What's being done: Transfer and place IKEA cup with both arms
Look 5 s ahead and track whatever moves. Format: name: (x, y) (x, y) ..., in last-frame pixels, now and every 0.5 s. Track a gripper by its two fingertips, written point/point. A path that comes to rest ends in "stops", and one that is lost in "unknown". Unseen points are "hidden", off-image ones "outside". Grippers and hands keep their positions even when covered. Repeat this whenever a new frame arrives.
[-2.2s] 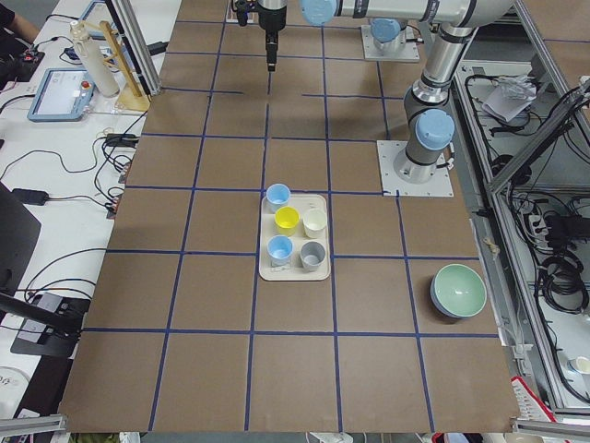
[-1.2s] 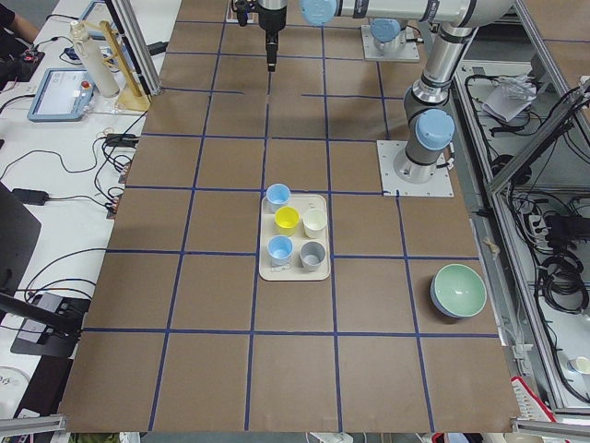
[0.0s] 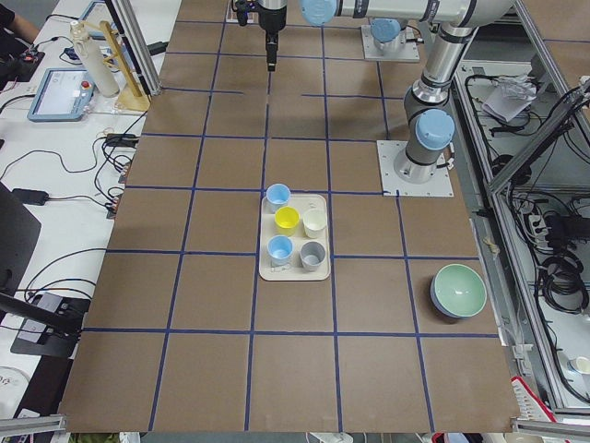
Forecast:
robot's left gripper: (271, 71)/(271, 53) (271, 71)/(271, 53) (271, 71)/(271, 53) (271, 75)/(271, 54) (271, 69)/(268, 42) (262, 38)/(257, 6) (259, 2)/outside outside outside outside outside

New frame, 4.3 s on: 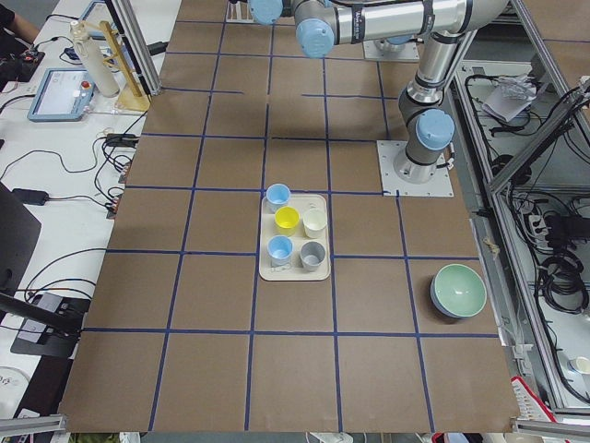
robot's left gripper: outside outside outside outside outside outside outside outside (264, 13)/(264, 12) (274, 73)/(274, 72) (295, 127)/(295, 126)

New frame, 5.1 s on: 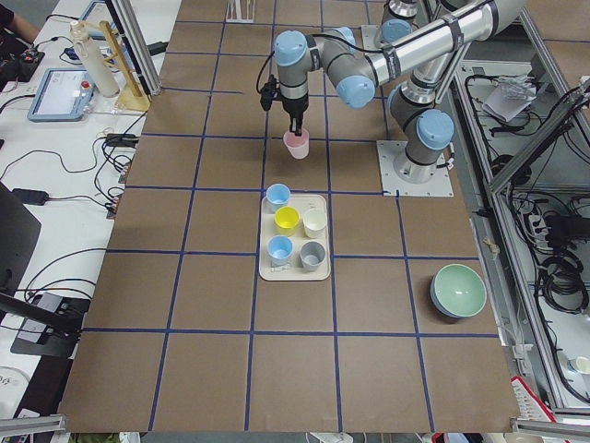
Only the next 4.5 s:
pink plastic cup: (297, 144) (301, 160) (305, 177) (310, 193) stops
robot's left gripper: (298, 136)/(299, 135) (308, 167)/(308, 166) (309, 179)/(309, 178) (309, 187)/(309, 186) (310, 193)/(309, 187) (308, 192)/(305, 172) (295, 151)/(294, 130) (282, 98)/(283, 79) (281, 79)/(282, 61) (281, 78)/(282, 60)

